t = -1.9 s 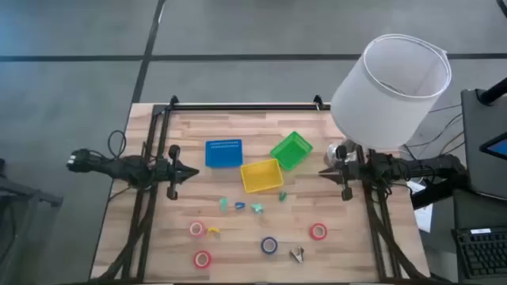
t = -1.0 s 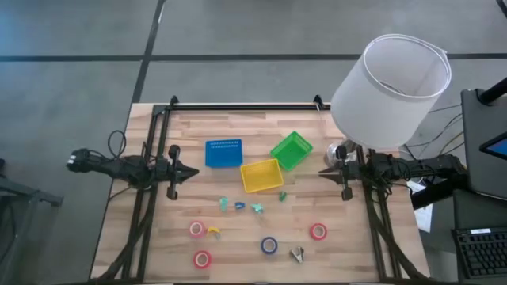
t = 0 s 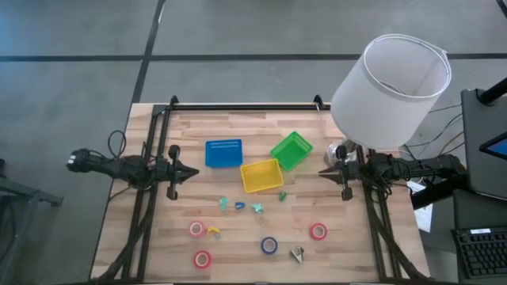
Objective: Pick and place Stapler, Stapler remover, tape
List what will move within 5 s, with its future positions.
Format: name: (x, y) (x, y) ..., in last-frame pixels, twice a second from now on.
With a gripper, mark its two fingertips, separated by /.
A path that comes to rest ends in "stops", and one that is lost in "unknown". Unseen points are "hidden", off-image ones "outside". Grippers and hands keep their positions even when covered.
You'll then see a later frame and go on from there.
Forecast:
robot's left gripper: (199, 172)/(199, 173) (199, 172)/(199, 173) (199, 172)/(199, 173) (199, 172)/(199, 173) (199, 171)/(199, 172) (195, 158)/(195, 159) (201, 162)/(202, 169) (216, 196)/(214, 203) (220, 217)/(218, 223) (215, 226)/(213, 232) (215, 228)/(214, 233)
robot's right gripper: (319, 175)/(319, 173) (319, 175)/(319, 173) (319, 175)/(319, 173) (319, 175)/(319, 173) (319, 175)/(319, 174) (322, 163)/(322, 161) (322, 157)/(323, 151) (316, 162)/(317, 154) stops

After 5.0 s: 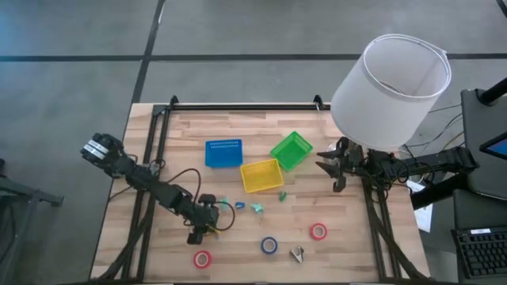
yellow staple remover: (213, 232) (217, 215) (225, 159) hidden hidden hidden (221, 152) stops
robot's left gripper: (215, 228)/(214, 233) (224, 212)/(223, 215) (224, 155)/(225, 157) (216, 148)/(217, 151) (217, 146)/(219, 152) (228, 143)/(230, 150) (238, 179)/(238, 185) (241, 198)/(241, 206) (241, 202)/(241, 211) (241, 204)/(241, 207) (235, 190)/(235, 194)
robot's right gripper: (315, 162)/(316, 154) (315, 162)/(316, 154) (315, 162)/(316, 154) (315, 162)/(316, 155) (314, 163)/(315, 155) (313, 164)/(313, 156) (299, 173)/(300, 164) (286, 178)/(287, 169) (281, 183)/(281, 173) (287, 182)/(288, 173) (291, 194)/(290, 186)

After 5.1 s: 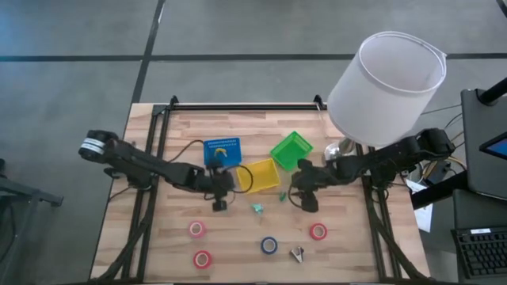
robot's left gripper: (231, 182)/(232, 186) (221, 153)/(222, 157) (228, 153)/(229, 157) (234, 146)/(236, 152) (231, 143)/(233, 151) (233, 140)/(235, 148) (233, 141)/(236, 149) (233, 142)/(236, 150) (234, 143)/(236, 151) (246, 161)/(247, 169) (251, 185)/(251, 194)
robot's right gripper: (291, 195)/(291, 187) (287, 199)/(286, 193) (288, 202)/(287, 195) (288, 202)/(287, 195) (287, 202)/(285, 196) (288, 198)/(287, 191) (282, 198)/(281, 191) (284, 203)/(283, 194) (278, 202)/(277, 193) stops

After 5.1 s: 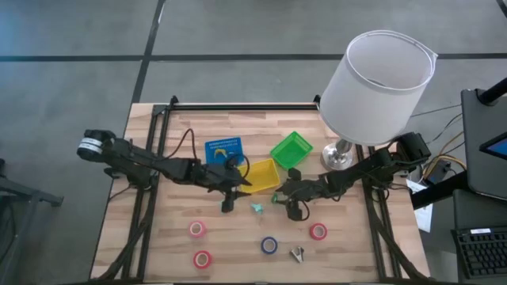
small green stapler: (275, 198) (275, 199) (274, 200) (271, 201) (263, 200) (260, 197) (258, 195) hidden hidden hidden hidden
robot's left gripper: (251, 184)/(251, 193) (251, 185)/(251, 194) (251, 185)/(250, 194) (250, 188)/(251, 196) (255, 193)/(257, 199) (258, 192)/(260, 198) (259, 193)/(259, 196) (251, 176)/(253, 178) (225, 149)/(228, 152) (226, 153)/(228, 156) (226, 153)/(229, 158)
robot's right gripper: (275, 202)/(275, 192) (273, 205)/(274, 193) (272, 204)/(273, 194) (268, 206)/(268, 197) (259, 203)/(258, 193) (256, 201)/(255, 191) (255, 202)/(254, 191) (260, 193)/(262, 179) (262, 191)/(264, 178) (261, 197)/(262, 183) (261, 199)/(262, 186)

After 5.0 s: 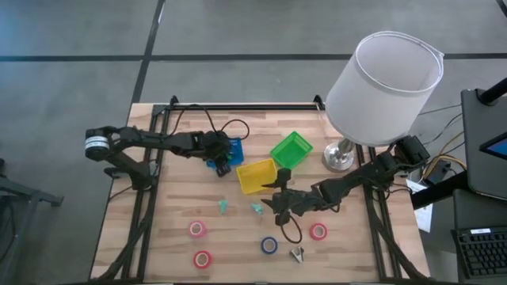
teal staple remover: (223, 206) (223, 206) hidden hidden (229, 207) (229, 207) (234, 202) (245, 188) (256, 174) hidden hidden
robot's left gripper: (226, 153)/(229, 158) (233, 155)/(236, 162) (235, 186)/(238, 193) (221, 198)/(226, 204) (219, 205)/(224, 210) (226, 209)/(231, 215) (231, 207)/(231, 208) (250, 185)/(250, 187) (250, 174)/(251, 175) (248, 169)/(249, 171) (250, 167)/(252, 174)

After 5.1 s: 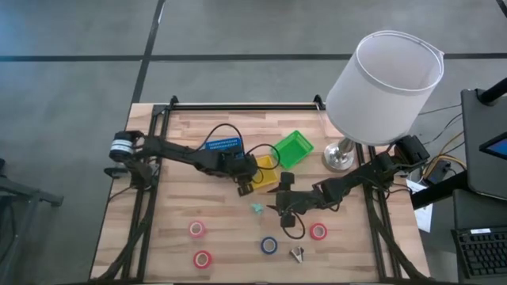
robot's left gripper: (249, 167)/(252, 175) (253, 194)/(252, 203) (254, 202)/(253, 211) (258, 203)/(257, 211) (257, 207)/(257, 208) (254, 192)/(254, 194) (254, 176)/(255, 178) (256, 168)/(256, 170) (248, 164)/(249, 166) (251, 161)/(253, 167) (254, 165)/(255, 171)
robot's right gripper: (267, 205)/(267, 192) (268, 206)/(268, 194) (268, 206)/(268, 194) (268, 206)/(268, 194) (268, 206)/(268, 194) (268, 206)/(269, 194) (269, 206)/(269, 194) (269, 206)/(269, 194) (269, 206)/(269, 194) (269, 206)/(269, 194) (273, 220)/(274, 207)

